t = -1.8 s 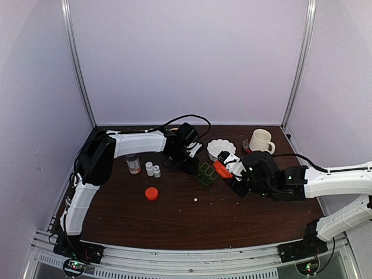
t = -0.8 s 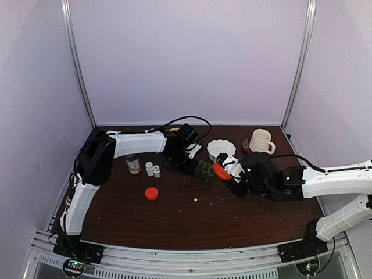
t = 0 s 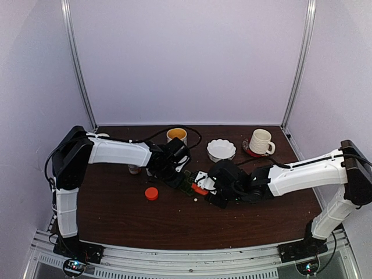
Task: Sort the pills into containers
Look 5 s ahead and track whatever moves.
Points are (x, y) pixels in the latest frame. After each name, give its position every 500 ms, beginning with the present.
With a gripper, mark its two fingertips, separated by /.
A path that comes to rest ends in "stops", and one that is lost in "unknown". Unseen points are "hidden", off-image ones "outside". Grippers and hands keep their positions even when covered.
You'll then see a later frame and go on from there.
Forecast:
robot's right gripper: (206, 196)/(212, 184) (205, 203)/(210, 191) (209, 201)/(214, 189) (209, 201)/(214, 189) (208, 195)/(214, 183) (208, 197)/(213, 185) (210, 190)/(216, 178) (211, 199)/(217, 187) (214, 190)/(220, 178) (212, 194)/(216, 182) (213, 195)/(216, 182)

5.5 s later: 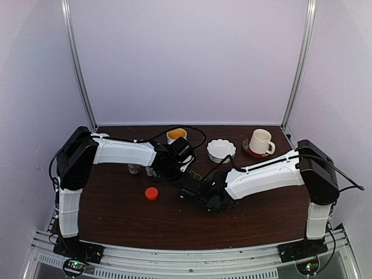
robot's right gripper: (212, 198)/(215, 185) (212, 190)/(216, 177) (210, 196)/(213, 183) (213, 190)/(217, 177) (211, 200)/(214, 188) (212, 200)/(216, 188) (209, 200)/(215, 189) (207, 199)/(214, 190) (208, 200)/(215, 191) (205, 199)/(213, 191) (207, 196)/(215, 188)

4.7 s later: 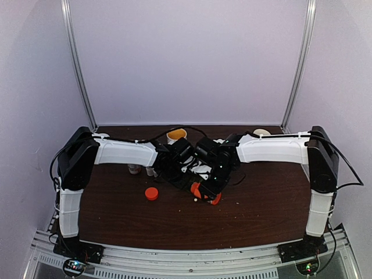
orange pill bottle: (206, 194) (208, 190) (209, 187) (209, 188) (210, 188) (211, 188) (211, 189) (210, 190) (215, 193) (221, 196) (227, 198)
green pill organizer: (193, 184) (194, 185) (194, 185) (194, 185) (194, 185) (195, 185) (195, 185) (194, 185) (197, 187) (204, 190) (210, 192)
robot's left gripper: (183, 184)/(183, 184) (183, 184)/(183, 184) (183, 184)/(183, 184) (183, 184)/(183, 184) (183, 184)/(183, 184) (183, 184)/(183, 184) (183, 184)/(183, 184) (183, 185)/(183, 185) (186, 186)/(186, 186) (194, 188)/(194, 188) (199, 191)/(199, 191)
robot's right gripper: (205, 199)/(213, 190) (207, 197)/(215, 189) (207, 193)/(215, 184) (208, 199)/(216, 191) (208, 197)/(215, 189) (208, 194)/(216, 186) (209, 198)/(217, 190) (208, 196)/(215, 187) (214, 199)/(222, 191) (221, 203)/(229, 194) (225, 205)/(233, 196)

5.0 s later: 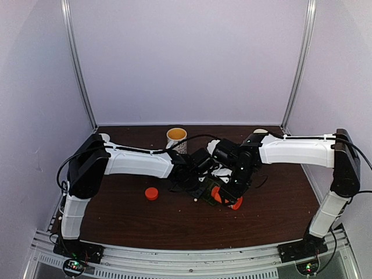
robot's right gripper: (225, 205)/(233, 196) (225, 205)/(234, 197) (224, 210)/(232, 202) (223, 208)/(231, 200) (221, 205)/(230, 198) (222, 206)/(230, 198) (222, 200)/(230, 192) (224, 203)/(232, 194) (226, 200)/(234, 190) (224, 199)/(232, 189) (230, 204)/(237, 195)

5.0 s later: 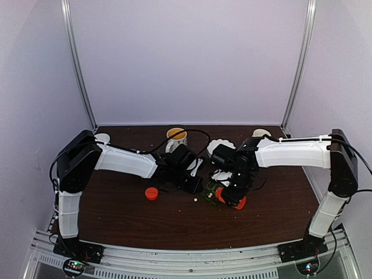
orange pill bottle: (231, 198) (229, 191) (237, 185) (251, 180) (249, 181) (244, 179) (240, 182) (237, 184) (228, 189) (229, 188) (232, 187)
robot's right gripper: (230, 204)/(237, 195) (224, 204)/(232, 195) (233, 187)/(243, 179) (245, 185)/(256, 181) (240, 185)/(251, 182) (237, 182)/(247, 179) (233, 185)/(244, 182) (231, 189)/(241, 186) (222, 194)/(231, 190) (219, 197)/(228, 192) (228, 190)/(238, 186)

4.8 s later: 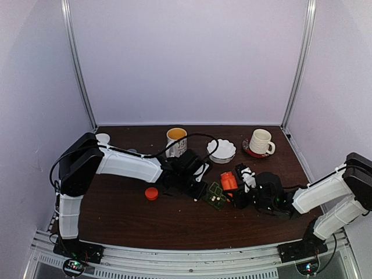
orange pill bottle: (230, 187) (236, 187) (238, 185) (239, 184) (241, 183) (239, 173) (238, 162) (232, 155) (226, 152) stops
robot's left gripper: (204, 193)/(205, 194) (205, 195)/(208, 196) (205, 196)/(206, 197) (203, 194)/(206, 195) (200, 192)/(203, 194) (200, 186)/(205, 189) (189, 151)/(206, 159) (180, 135)/(198, 145) (141, 172)/(162, 178) (143, 184)/(164, 191) (145, 190)/(161, 194)
robot's right gripper: (225, 192)/(234, 187) (231, 191)/(240, 187) (233, 189)/(242, 185) (233, 190)/(243, 186) (235, 187)/(244, 183) (236, 184)/(246, 179) (234, 175)/(242, 169) (224, 154)/(231, 145) (219, 162)/(226, 153) stops

